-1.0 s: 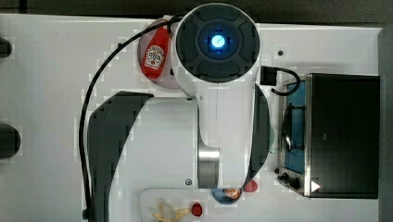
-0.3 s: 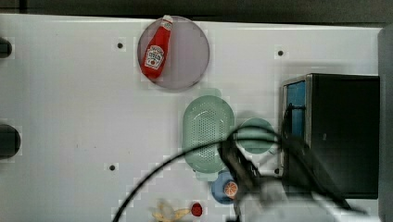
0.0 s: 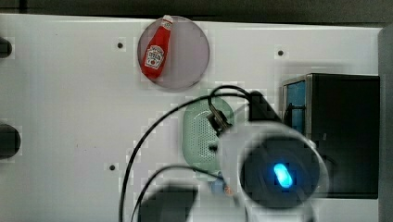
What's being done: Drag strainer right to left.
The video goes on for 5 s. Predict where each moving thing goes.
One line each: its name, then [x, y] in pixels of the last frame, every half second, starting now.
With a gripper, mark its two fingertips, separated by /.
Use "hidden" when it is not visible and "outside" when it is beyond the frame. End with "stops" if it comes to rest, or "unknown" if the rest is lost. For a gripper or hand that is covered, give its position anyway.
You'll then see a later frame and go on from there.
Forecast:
green oval strainer: [208, 134] [208, 134] [208, 134] [208, 134] [201, 133] [185, 131] [161, 135] [136, 137] [128, 131] [101, 131] [91, 133]
gripper: [241, 158]/[217, 125] [216, 159]/[205, 132] [207, 142]/[202, 115] [201, 151]/[199, 127] [188, 144]/[184, 120] [163, 143]/[160, 118] [144, 150]/[143, 126] [126, 147]/[125, 122] [108, 140]/[107, 116] [87, 140]/[89, 115] [59, 147]/[61, 122]

